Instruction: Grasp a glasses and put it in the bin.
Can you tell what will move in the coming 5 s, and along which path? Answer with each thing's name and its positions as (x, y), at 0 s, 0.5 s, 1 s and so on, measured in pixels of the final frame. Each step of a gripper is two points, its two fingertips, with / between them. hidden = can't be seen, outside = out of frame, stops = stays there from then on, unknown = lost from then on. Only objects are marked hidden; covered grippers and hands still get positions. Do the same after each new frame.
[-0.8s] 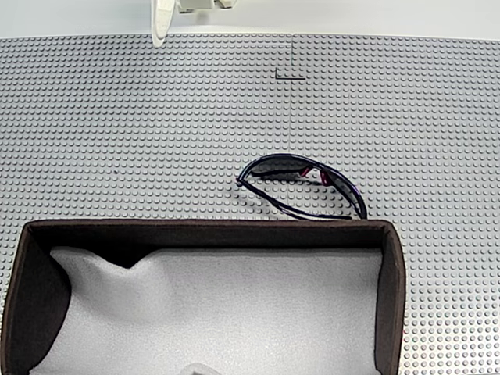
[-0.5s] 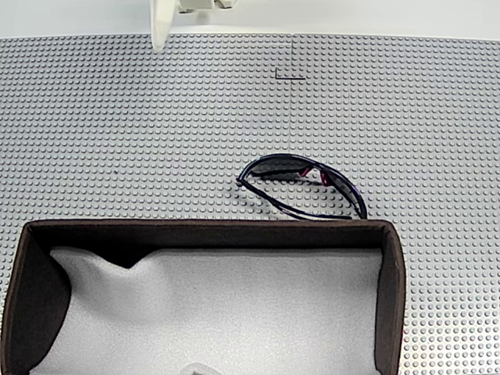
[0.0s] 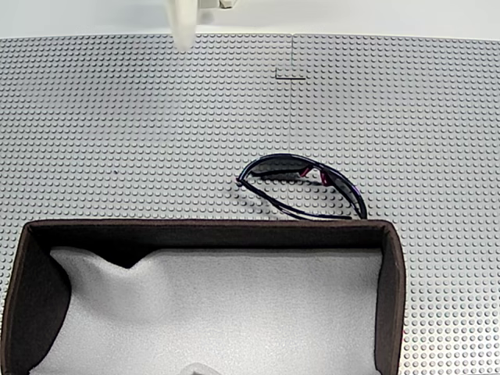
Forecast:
black and pink sunglasses: (303, 187) (303, 187) (303, 187) (305, 196) (324, 173) (314, 146) (259, 190) (220, 250) (217, 334) stops
white robot gripper: (184, 51)/(179, 43) (265, 114)/(242, 99) (315, 170)/(284, 151) (317, 191)/(295, 172) (296, 175)/(294, 171) (269, 123)/(266, 120) (224, 161)/(221, 157) (198, 202)/(194, 185) (191, 173)/(182, 162) outside outside

